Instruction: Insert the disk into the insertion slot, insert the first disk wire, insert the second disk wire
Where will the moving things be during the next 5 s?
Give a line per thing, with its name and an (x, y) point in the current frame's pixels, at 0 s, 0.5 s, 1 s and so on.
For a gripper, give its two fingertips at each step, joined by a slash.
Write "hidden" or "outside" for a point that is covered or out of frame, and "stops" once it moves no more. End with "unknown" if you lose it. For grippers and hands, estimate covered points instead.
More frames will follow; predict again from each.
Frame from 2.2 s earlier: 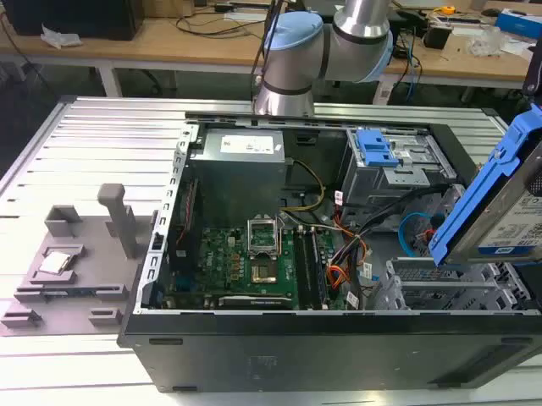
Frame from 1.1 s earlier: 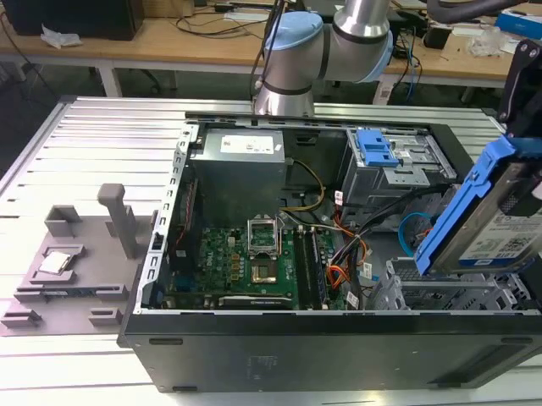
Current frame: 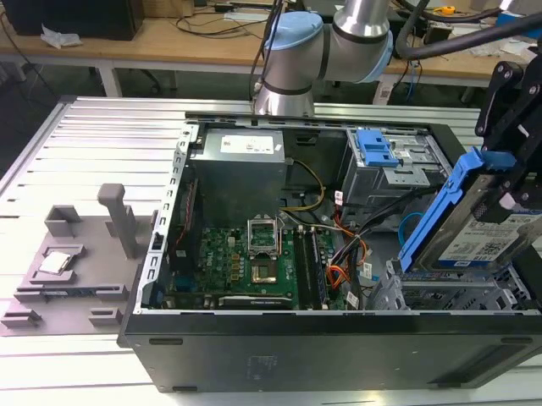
hard disk in blue caddy: (489, 217) (485, 221) (482, 224) (478, 230) (474, 235) (467, 243) (459, 251) (445, 264) (433, 279) (427, 292) (425, 295)
gripper: (473, 194)/(485, 217) (470, 199)/(482, 222) (467, 202)/(479, 225) (465, 206)/(476, 229) (460, 213)/(471, 235) (454, 221)/(464, 244) (449, 229)/(458, 251) (447, 227)/(459, 255) (447, 227)/(459, 255) (453, 219)/(466, 246) (453, 231)/(457, 240)

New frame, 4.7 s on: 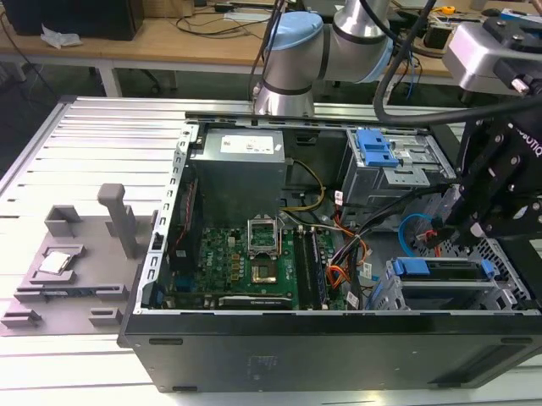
gripper: (454, 225)/(461, 241) (453, 237)/(454, 238) (458, 244)/(458, 245) (462, 246)/(463, 246) (462, 246)/(462, 246) (462, 246)/(462, 246) (459, 240)/(465, 253) (459, 233)/(466, 249) (453, 217)/(459, 232) (447, 221)/(453, 236) (447, 224)/(452, 235)

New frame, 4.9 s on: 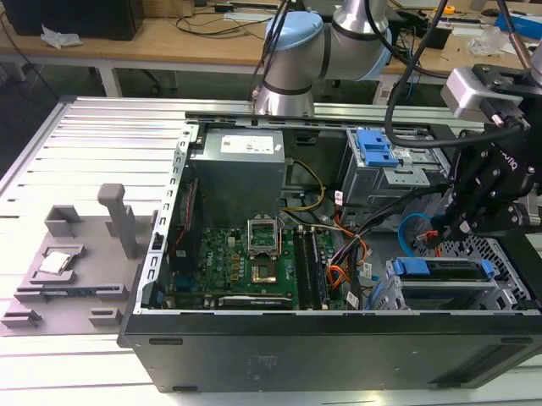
red and orange power cable: (432, 239) (432, 240) (434, 241) (438, 243) (441, 246) stops
gripper: (447, 223)/(452, 236) (448, 228)/(451, 232) (452, 235)/(454, 240) (458, 240)/(460, 245) (462, 246)/(465, 252) (464, 250)/(467, 255) (463, 252)/(465, 257) stops

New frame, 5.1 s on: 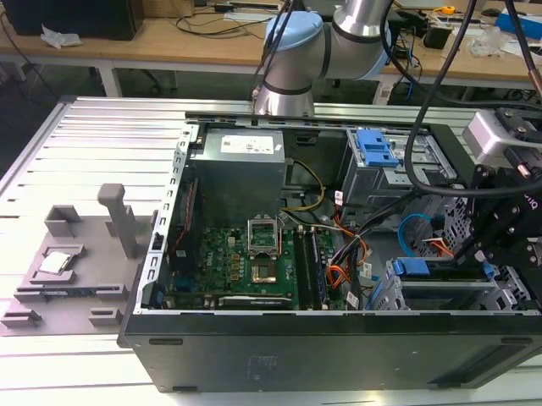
gripper: (463, 256)/(466, 261) (464, 252)/(469, 262) (471, 247)/(472, 250) (473, 245)/(473, 246) (482, 234)/(482, 235) (486, 230)/(486, 230) (486, 230)/(486, 230) (486, 229)/(487, 230) (484, 225)/(489, 233) (478, 216)/(487, 231) (456, 208)/(463, 222)

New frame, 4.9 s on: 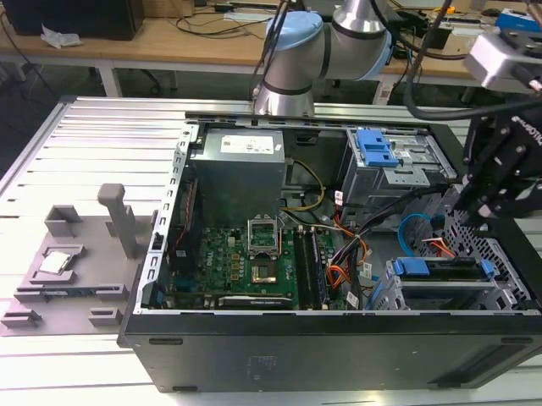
blue SATA cable: (412, 229) (412, 229) (412, 229) (412, 229) (413, 228) (413, 228) (415, 230) (417, 235) (420, 239) stops
gripper: (458, 208)/(466, 222) (437, 208)/(445, 222) (426, 211)/(434, 225) (426, 214)/(434, 228) (427, 216)/(435, 229) (428, 217)/(434, 228) (430, 220)/(432, 224) (438, 239)/(440, 244) (442, 249)/(445, 253) stops

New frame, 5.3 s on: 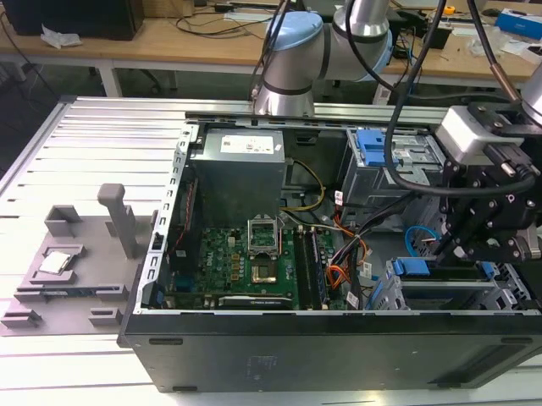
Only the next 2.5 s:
gripper: (443, 253)/(445, 257) (442, 254)/(445, 258) (442, 257)/(444, 262) (442, 258)/(444, 263) (444, 250)/(450, 260) (466, 231)/(466, 231)

